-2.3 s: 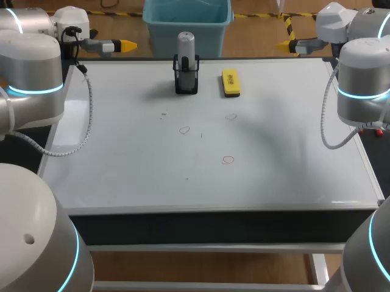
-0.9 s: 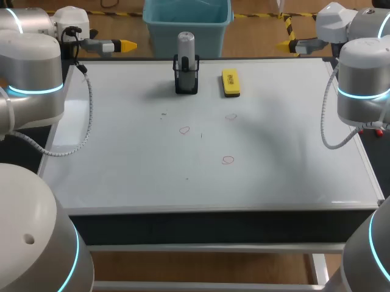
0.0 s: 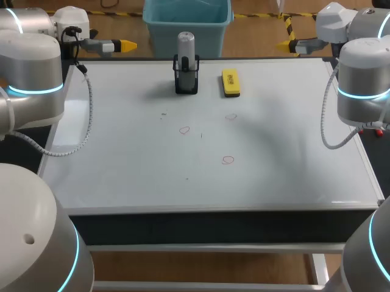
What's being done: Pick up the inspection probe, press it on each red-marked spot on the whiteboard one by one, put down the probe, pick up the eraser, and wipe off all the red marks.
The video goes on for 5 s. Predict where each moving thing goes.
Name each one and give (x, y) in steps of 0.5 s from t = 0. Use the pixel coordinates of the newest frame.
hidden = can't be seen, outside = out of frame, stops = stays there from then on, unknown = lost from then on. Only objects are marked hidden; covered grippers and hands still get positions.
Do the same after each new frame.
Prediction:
robot's left gripper: (114, 38) (114, 38) (130, 36) (151, 41) (168, 45) (182, 43) (190, 43) (194, 46) (196, 46) stops

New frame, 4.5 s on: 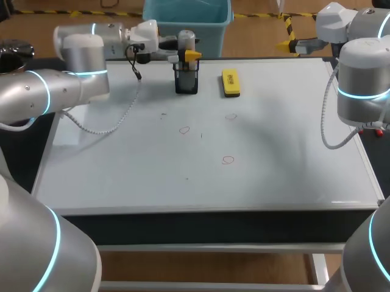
grey inspection probe: (187, 59) (188, 57) (185, 47) (182, 35) (169, 38) (154, 45) (135, 65) (126, 72) (123, 73) stops
robot's left gripper: (196, 46) (198, 45) (195, 33) (192, 20) (185, 9) (163, 27) (143, 48) (134, 55) (129, 55) stops
robot's right gripper: (295, 32) (295, 32) (295, 32) (295, 32) (295, 32) (295, 32) (295, 32) (295, 32) (295, 32) (268, 27) (240, 34)

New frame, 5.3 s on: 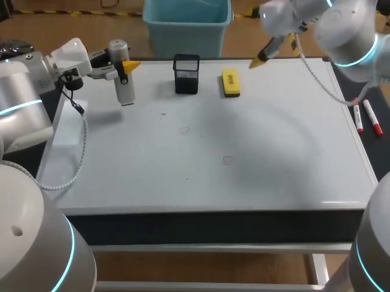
robot's right gripper: (247, 42) (252, 42) (250, 42) (245, 54) (240, 65) (240, 74) (238, 78) (235, 81) (234, 82) (232, 83) (236, 80)

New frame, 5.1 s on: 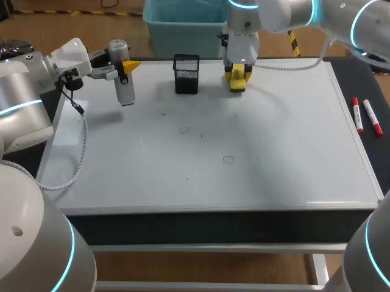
grey inspection probe: (122, 72) (122, 72) (122, 72) (126, 73) (131, 74) (140, 78) (157, 87) (174, 95) (182, 100) stops
yellow whiteboard eraser: (238, 77) (269, 78) (306, 82) (314, 83) (321, 84) (326, 85) stops
robot's left gripper: (129, 55) (129, 55) (129, 55) (129, 55) (129, 55) (153, 59) (175, 73) (188, 82) (192, 83) (192, 86) (192, 88)
robot's right gripper: (238, 78) (268, 78) (307, 83) (327, 87) stops

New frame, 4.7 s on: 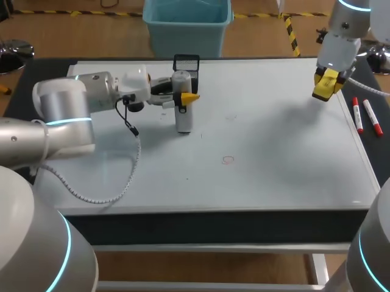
grey inspection probe: (183, 102) (182, 103) (183, 104) (171, 86) (156, 71) (134, 62) (120, 56) stops
yellow whiteboard eraser: (326, 85) (326, 85) (326, 85) (326, 85) (326, 85) (326, 85) (326, 85) (273, 97) (233, 107) (213, 113) (192, 120)
robot's left gripper: (192, 86) (192, 88) (192, 90) (190, 74) (160, 53) (134, 42) (127, 39) stops
robot's right gripper: (327, 86) (327, 86) (327, 86) (327, 86) (327, 86) (327, 86) (327, 86) (277, 92) (227, 107) (196, 110) (182, 119)

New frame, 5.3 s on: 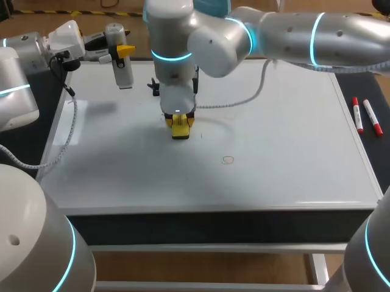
grey inspection probe: (120, 56) (120, 56) (120, 56) (120, 56) (120, 56) (120, 56) (120, 56) (125, 58) (162, 71) (191, 78) (209, 82)
yellow whiteboard eraser: (180, 123) (186, 123) (201, 117) (227, 104) (269, 90) (310, 77) (317, 75) stops
robot's left gripper: (127, 39) (127, 39) (127, 39) (127, 39) (127, 39) (127, 39) (127, 39) (133, 42) (171, 55) (204, 67) (230, 67)
robot's right gripper: (181, 124) (186, 125) (201, 122) (223, 100) (273, 82) (311, 79) (320, 77) stops

